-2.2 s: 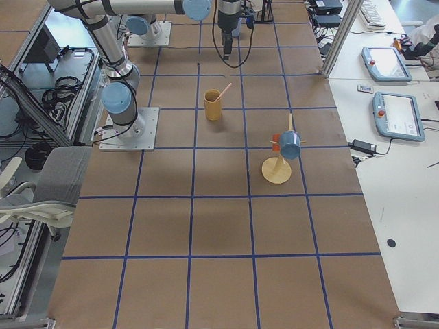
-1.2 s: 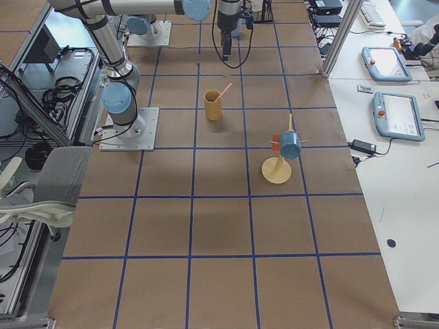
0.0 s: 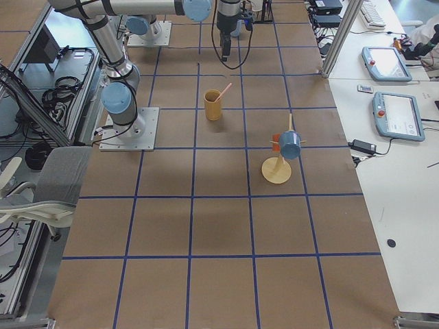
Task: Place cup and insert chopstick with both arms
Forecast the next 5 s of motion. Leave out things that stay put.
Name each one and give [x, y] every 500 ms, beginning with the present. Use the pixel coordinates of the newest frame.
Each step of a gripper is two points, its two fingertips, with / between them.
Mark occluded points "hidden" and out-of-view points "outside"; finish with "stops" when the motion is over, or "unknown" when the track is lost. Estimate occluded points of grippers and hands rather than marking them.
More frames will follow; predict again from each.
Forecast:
light blue cup: [235, 28] [235, 28] [235, 28] hidden hidden hidden hidden hidden hidden hidden [258, 58]
left gripper: [224, 62]/[225, 58] [224, 62]/[224, 58] [224, 62]/[224, 58] [228, 62]/[228, 58] [233, 63]/[233, 59] [233, 72]/[233, 68] [231, 85]/[231, 80] [229, 92]/[230, 88] stops

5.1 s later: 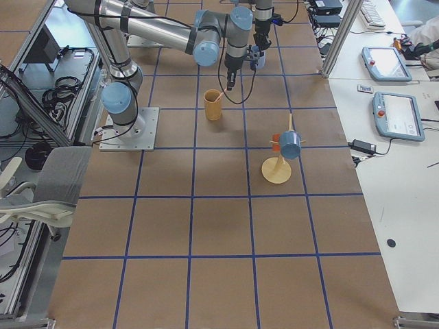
light blue cup: [258, 58] [258, 62] [258, 66] stops
pink chopstick: [219, 97] [221, 95] [222, 93] [225, 88] [232, 73] [244, 54] [252, 46] [256, 48] [260, 50] [262, 55] [261, 62]
left gripper: [230, 90]/[230, 88] [232, 86]/[232, 84] [233, 83]/[233, 81] [236, 76]/[236, 74] [244, 59]/[244, 57] [253, 39]/[253, 37] [260, 30]/[260, 28] [263, 30]/[263, 28] [267, 30]/[266, 28] [264, 34]/[263, 32] [256, 42]/[256, 39]
right gripper: [259, 52]/[263, 55] [260, 46]/[265, 51] [260, 40]/[268, 46] [261, 36]/[270, 43] outside outside outside outside outside outside outside

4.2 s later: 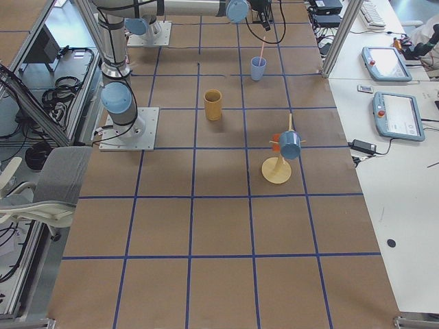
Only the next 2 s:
pink chopstick: [262, 51] [261, 59] [260, 66] stops
left gripper: [268, 30]/[268, 28] [260, 38]/[260, 35] [252, 46]/[252, 42] [241, 55]/[241, 51] [235, 60]/[235, 56]

